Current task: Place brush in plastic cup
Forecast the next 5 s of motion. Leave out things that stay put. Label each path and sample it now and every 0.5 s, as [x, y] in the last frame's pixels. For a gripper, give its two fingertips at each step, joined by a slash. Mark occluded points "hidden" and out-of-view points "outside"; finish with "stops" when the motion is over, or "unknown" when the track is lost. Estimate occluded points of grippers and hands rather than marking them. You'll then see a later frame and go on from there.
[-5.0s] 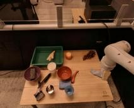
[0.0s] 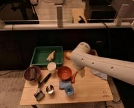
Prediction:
robot's right gripper: [82, 76]/[72, 63] [80, 75]/[70, 63] [76, 71]/[70, 63] [72, 67]/[70, 65] [71, 67]/[69, 65] [70, 66]/[69, 65] [70, 66]/[68, 65] [70, 67]/[69, 66] [70, 68]/[69, 67] [69, 69]/[69, 68] [70, 70]/[69, 69]

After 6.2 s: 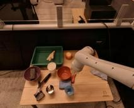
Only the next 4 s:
robot's right gripper: [72, 73]/[71, 72] [73, 74]/[68, 70] [67, 72]/[56, 63] [61, 71]/[49, 62] [56, 73]/[44, 64] [53, 73]/[44, 67] [50, 72]/[48, 71] [50, 70]/[49, 70] [50, 70]/[49, 69]

